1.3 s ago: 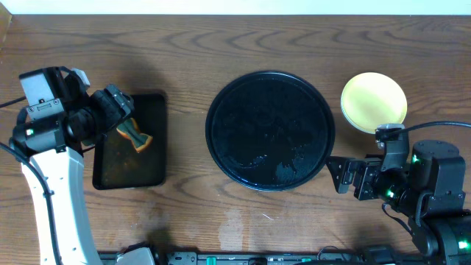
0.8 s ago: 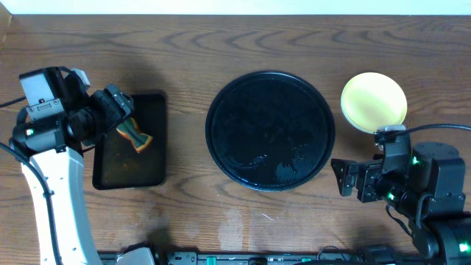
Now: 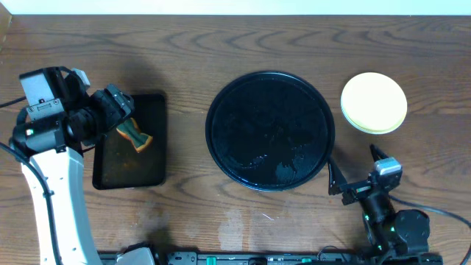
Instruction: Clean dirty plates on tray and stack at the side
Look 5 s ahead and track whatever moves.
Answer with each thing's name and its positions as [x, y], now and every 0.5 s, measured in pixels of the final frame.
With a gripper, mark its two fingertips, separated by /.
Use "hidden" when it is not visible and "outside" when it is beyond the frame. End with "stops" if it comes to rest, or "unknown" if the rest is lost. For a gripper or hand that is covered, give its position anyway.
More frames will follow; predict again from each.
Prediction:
robot's left gripper: [107, 122]/[130, 100] [107, 122]/[130, 100] [107, 122]/[130, 100] [107, 122]/[130, 100] [107, 122]/[130, 100] [103, 126]/[128, 105] [147, 148]/[177, 148] [157, 158]/[185, 164] [159, 160]/[187, 167] [160, 162]/[188, 169] [157, 155]/[187, 164]
robot's right gripper: [329, 157]/[369, 146] [331, 153]/[372, 143] [341, 153]/[384, 148] stops

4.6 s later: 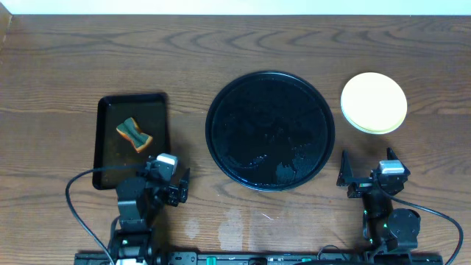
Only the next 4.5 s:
robot's left gripper: [159, 162]/[188, 170] [156, 154]/[186, 163] [134, 154]/[166, 153] [129, 153]/[162, 151] stops

